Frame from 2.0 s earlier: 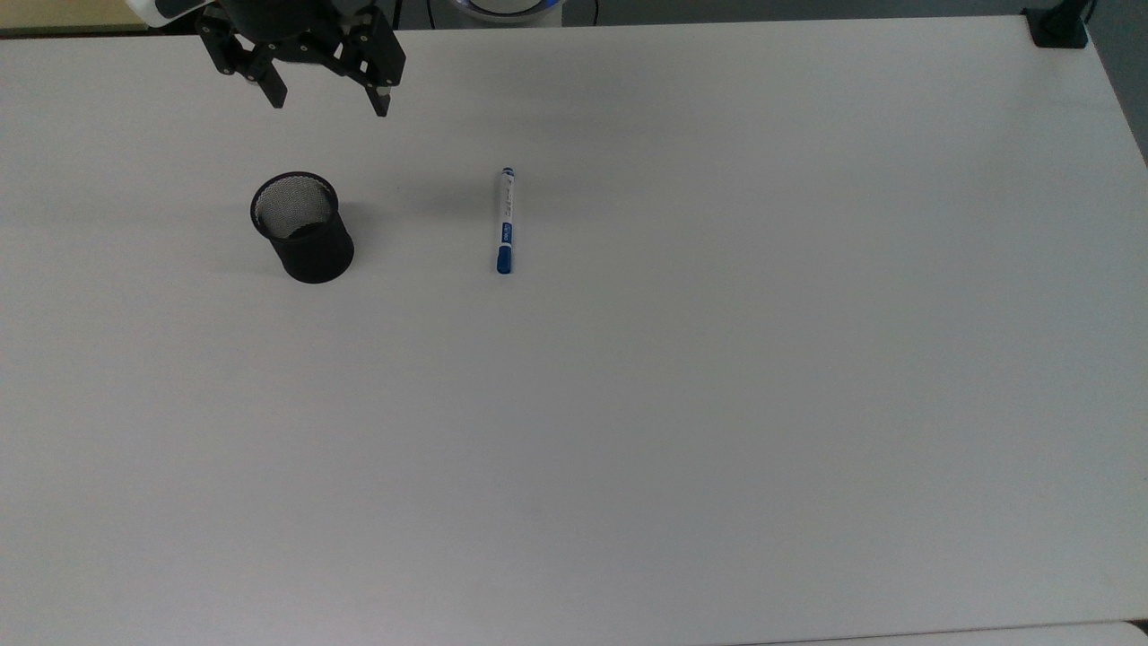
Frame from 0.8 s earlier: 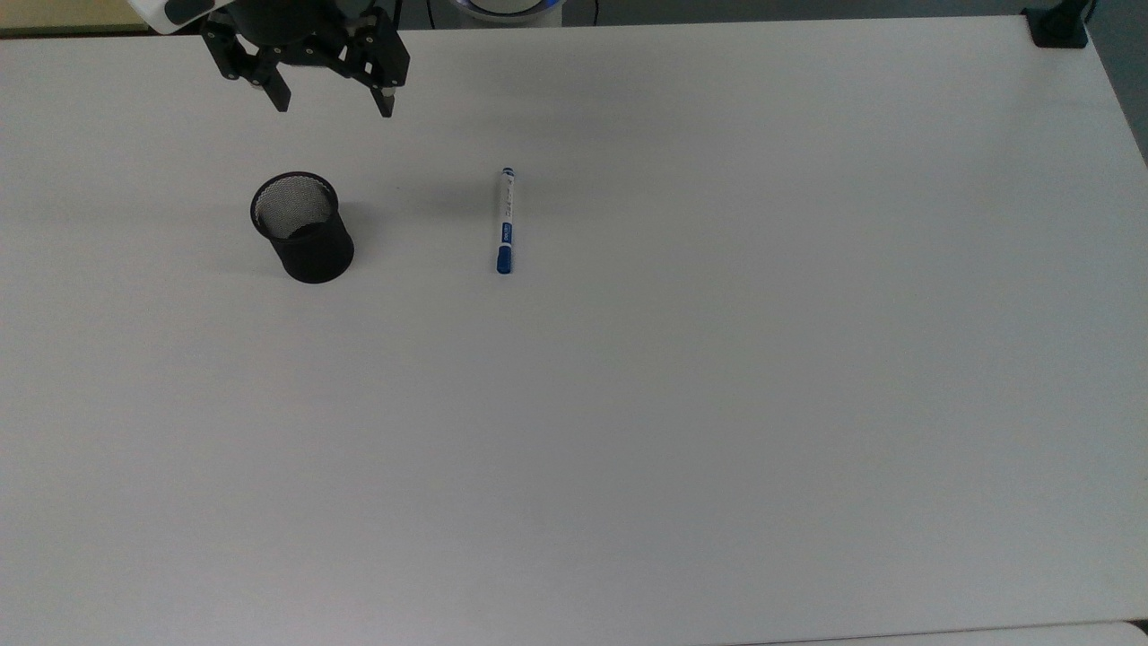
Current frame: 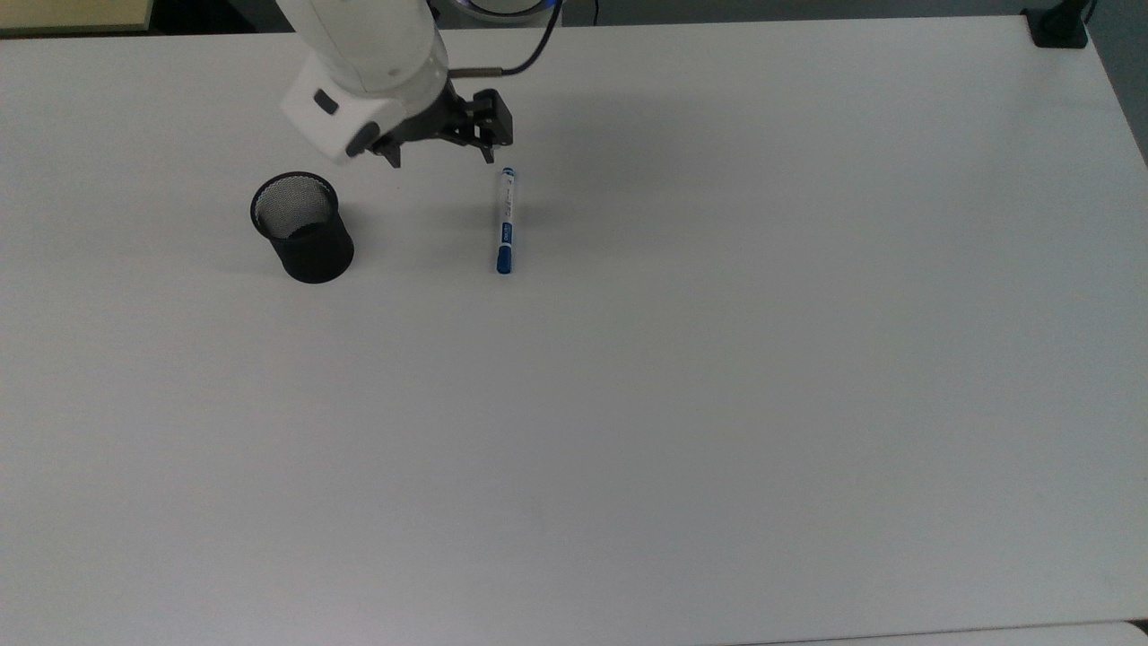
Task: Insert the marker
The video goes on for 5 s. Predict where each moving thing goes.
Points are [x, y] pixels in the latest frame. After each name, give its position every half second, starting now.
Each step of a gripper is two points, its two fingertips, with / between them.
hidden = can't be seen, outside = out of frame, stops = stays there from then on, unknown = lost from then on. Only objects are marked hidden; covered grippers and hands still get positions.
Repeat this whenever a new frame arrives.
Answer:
blue and white marker: [506, 221] [506, 221] [506, 221] [506, 221] [506, 221] [512, 222] [513, 218] [485, 182] [429, 119] [353, 125] [265, 207]
gripper: [398, 156]/[483, 152] [457, 206]/[532, 199] [476, 222]/[540, 215] [481, 235]/[535, 230] [496, 242]/[527, 238] [503, 241]/[516, 240] [503, 241]/[517, 240] [493, 211]/[508, 209] [419, 136]/[436, 135] [335, 143]/[352, 143] [239, 212]/[256, 215]

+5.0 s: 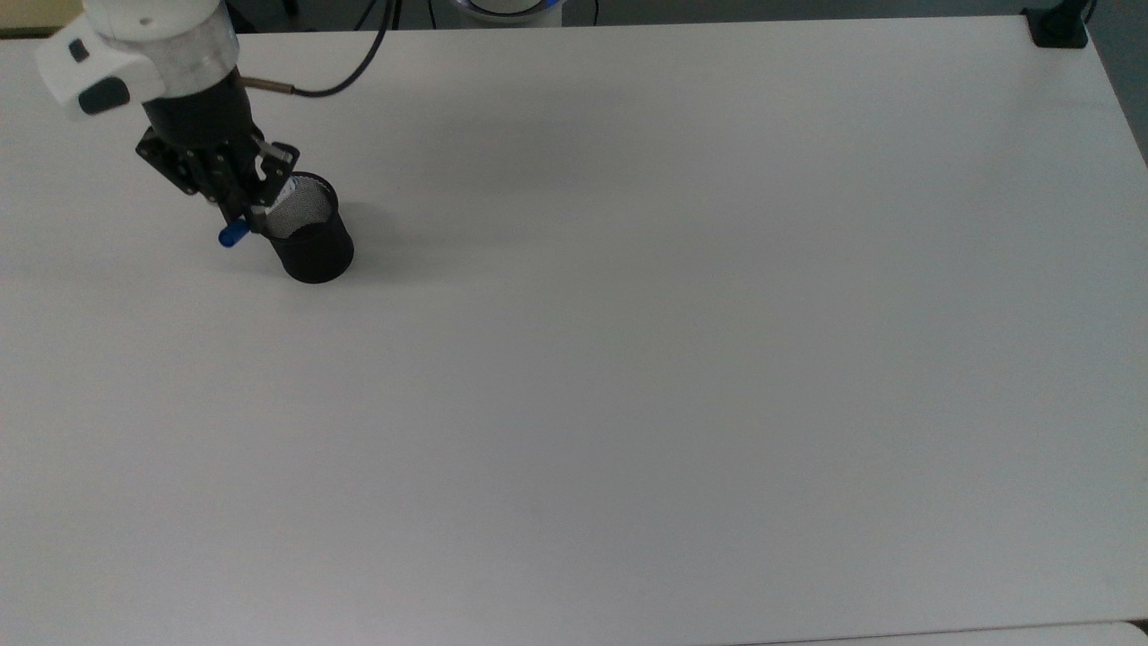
blue and white marker: [258, 214] [269, 240] [277, 244] [284, 241] [291, 235] [294, 224] stops
gripper: [239, 221]/[256, 224] [247, 252]/[263, 255] [253, 253]/[269, 256] [261, 251]/[277, 254] [270, 242]/[286, 244] [249, 234]/[304, 243] [203, 185]/[291, 200] [285, 63]/[384, 66] [337, 68]/[437, 69] [337, 60]/[436, 66] [337, 55]/[435, 66]

